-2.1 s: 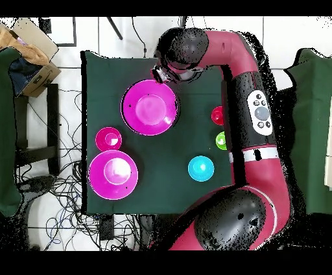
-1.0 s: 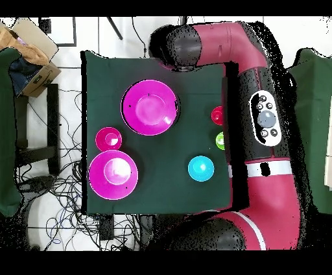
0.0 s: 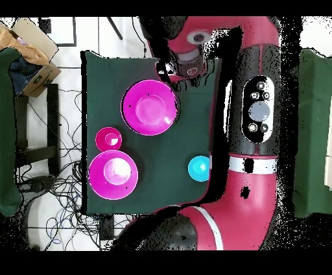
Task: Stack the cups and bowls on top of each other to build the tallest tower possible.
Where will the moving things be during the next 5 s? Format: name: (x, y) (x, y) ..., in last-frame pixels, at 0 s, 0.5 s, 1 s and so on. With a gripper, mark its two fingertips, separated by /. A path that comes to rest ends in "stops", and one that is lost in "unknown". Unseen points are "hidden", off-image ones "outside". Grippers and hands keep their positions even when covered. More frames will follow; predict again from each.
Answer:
gripper: (181, 89)/(194, 85) (186, 88)/(201, 85) (181, 73)/(196, 69) (170, 67)/(186, 62) (151, 89)/(166, 82) (142, 86)/(157, 80) (132, 103)/(146, 98) (127, 124)/(141, 121) (131, 129)/(145, 128) (137, 127)/(150, 126) (144, 123)/(157, 123)

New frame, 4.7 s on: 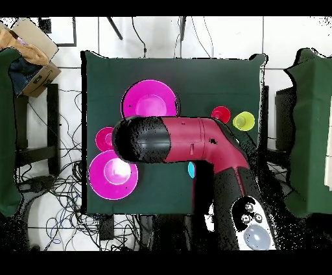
gripper: (140, 124)/(153, 124) (147, 121)/(160, 121) (150, 119)/(162, 119) (145, 126)/(157, 126) (133, 135)/(145, 134) (128, 142)/(140, 141) (132, 155)/(144, 154) (134, 164)/(146, 163) (137, 163)/(148, 162) (136, 164)/(147, 164) (130, 169)/(141, 169)

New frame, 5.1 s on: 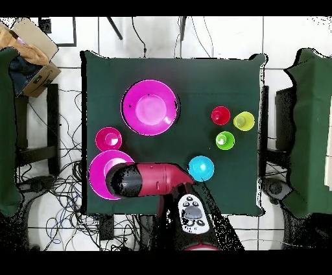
gripper: (130, 170)/(141, 170) (132, 175)/(142, 174) (137, 174)/(147, 174) (138, 165)/(148, 166) (140, 145)/(151, 145) (128, 169)/(138, 168) (126, 187)/(136, 186) (125, 184)/(135, 183) (126, 184)/(136, 183) stops

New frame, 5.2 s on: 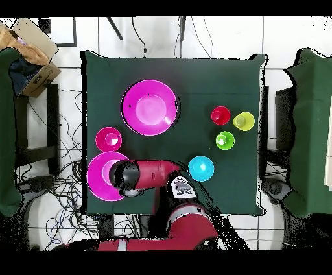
medium magenta bowl: (112, 176) (112, 176) (112, 176) (112, 176) (112, 176) (112, 176) (113, 176) (117, 174) (117, 185) (121, 177) (108, 181)
gripper: (129, 181)/(139, 180) (131, 174)/(141, 173) (134, 171)/(144, 170) (140, 170)/(150, 170) (137, 170)/(147, 170) (128, 171)/(138, 171) (123, 174)/(133, 174) (131, 182)/(140, 180) (135, 180)/(144, 177) (141, 178)/(150, 176) (147, 177)/(147, 177)

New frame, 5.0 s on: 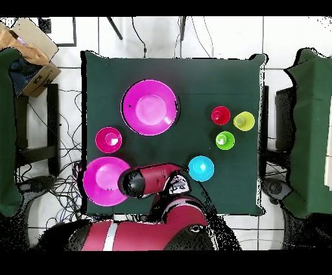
gripper: (147, 177)/(147, 177) (150, 172)/(150, 172) (148, 167)/(152, 166) (145, 166)/(155, 164) (145, 178)/(155, 176) (142, 200)/(152, 199) (141, 182)/(152, 182) (133, 166)/(144, 166) (120, 160)/(131, 159) (119, 166)/(129, 165) (127, 164)/(138, 163)

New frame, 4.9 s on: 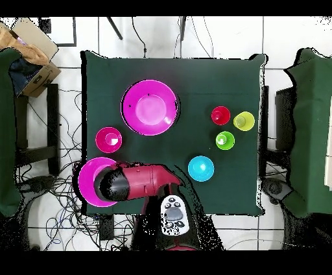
medium magenta bowl: (102, 182) (102, 182) (102, 182) (102, 182) (102, 182) (104, 182) (110, 180) (116, 180) (119, 180) stops
gripper: (125, 166)/(136, 164) (132, 162)/(143, 161) (130, 163)/(141, 162) (116, 170)/(127, 169) (114, 177)/(124, 175) (116, 178)/(125, 175) (122, 178)/(132, 175) (128, 178)/(137, 175) (130, 175)/(140, 172) (135, 170)/(144, 167) (140, 165)/(149, 163)

